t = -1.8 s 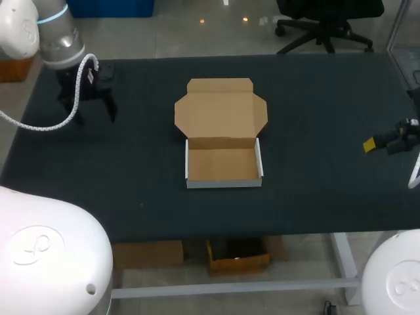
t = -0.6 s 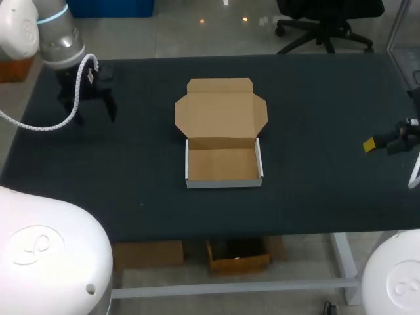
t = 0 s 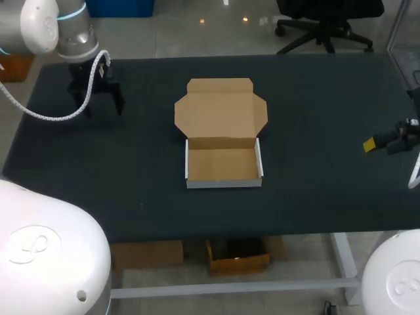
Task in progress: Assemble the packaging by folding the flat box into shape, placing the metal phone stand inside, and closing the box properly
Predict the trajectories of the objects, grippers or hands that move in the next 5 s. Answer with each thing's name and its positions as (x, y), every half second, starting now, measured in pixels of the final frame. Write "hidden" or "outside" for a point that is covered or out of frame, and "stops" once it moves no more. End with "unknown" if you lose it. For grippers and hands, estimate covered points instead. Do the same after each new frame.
robot's left gripper: (103, 110) (101, 105) (99, 102) (96, 100) (96, 96) (96, 92) (96, 90) (96, 87) (98, 84) stops

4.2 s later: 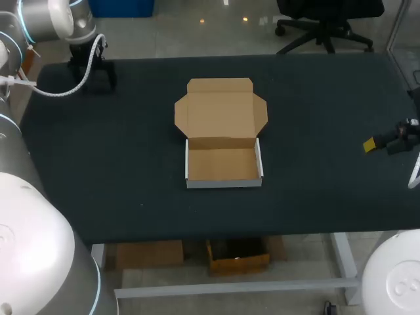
robot's left gripper: (98, 84) (98, 83) (98, 83) (98, 83) (98, 83) (99, 83) (101, 82) (101, 80) (101, 78) (102, 76) (103, 74)

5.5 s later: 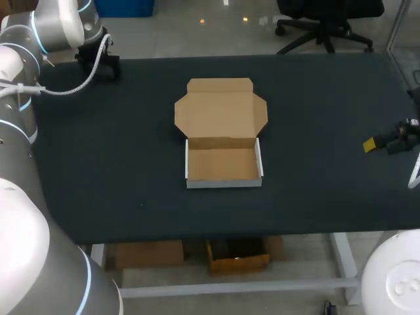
dark metal phone stand: (102, 73) (102, 73) (102, 73) (102, 73) (101, 74) (101, 74) (99, 74) (97, 74) (95, 74) (94, 74) (92, 76)
robot's left gripper: (103, 74) (103, 73) (103, 73) (102, 73) (102, 74) (101, 75) (100, 74) (97, 75) (97, 74) (94, 74) (92, 77)

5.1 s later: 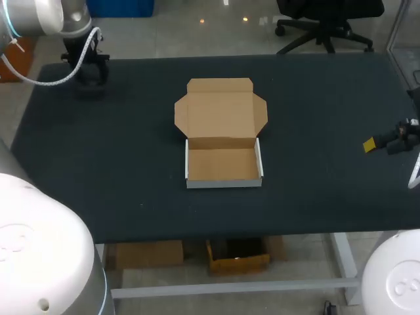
dark metal phone stand: (91, 76) (90, 78) (90, 79) (91, 80) (93, 83) (97, 89) (105, 93) (115, 98) (118, 100) (122, 102) (130, 107)
robot's left gripper: (92, 77) (91, 78) (91, 79) (92, 78) (94, 80) (97, 85) (105, 89) (118, 94) (119, 95) (124, 96) (132, 100)
robot's right gripper: (382, 147) (382, 147) (382, 147) (382, 145) (380, 137) (375, 136) (380, 140) (378, 144) (378, 144) (370, 144) (365, 142)

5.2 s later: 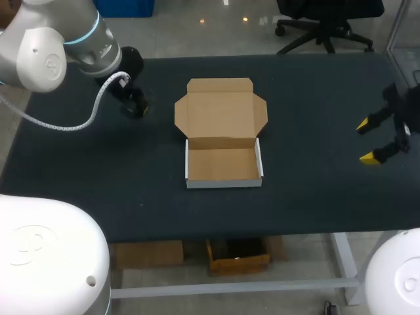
dark metal phone stand: (133, 109) (152, 116) (171, 123) (186, 126) (197, 130) (207, 138) (215, 144) (219, 150) (222, 156) (223, 160) (220, 163)
robot's left gripper: (134, 103) (150, 110) (169, 118) (184, 121) (194, 123) (205, 132) (214, 139) (217, 144) (220, 151) (223, 155) (219, 157)

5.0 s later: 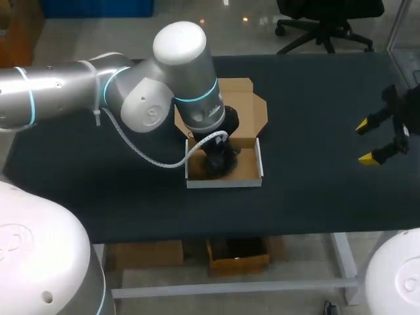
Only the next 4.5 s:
dark metal phone stand: (220, 163) (219, 164) (219, 164) (219, 164) (219, 164) (219, 164) (219, 164) (219, 164) (220, 165) (221, 172)
robot's left gripper: (219, 157) (220, 156) (220, 151) (219, 151) (218, 152) (221, 158) (223, 163) (224, 167) (227, 175) (228, 186)

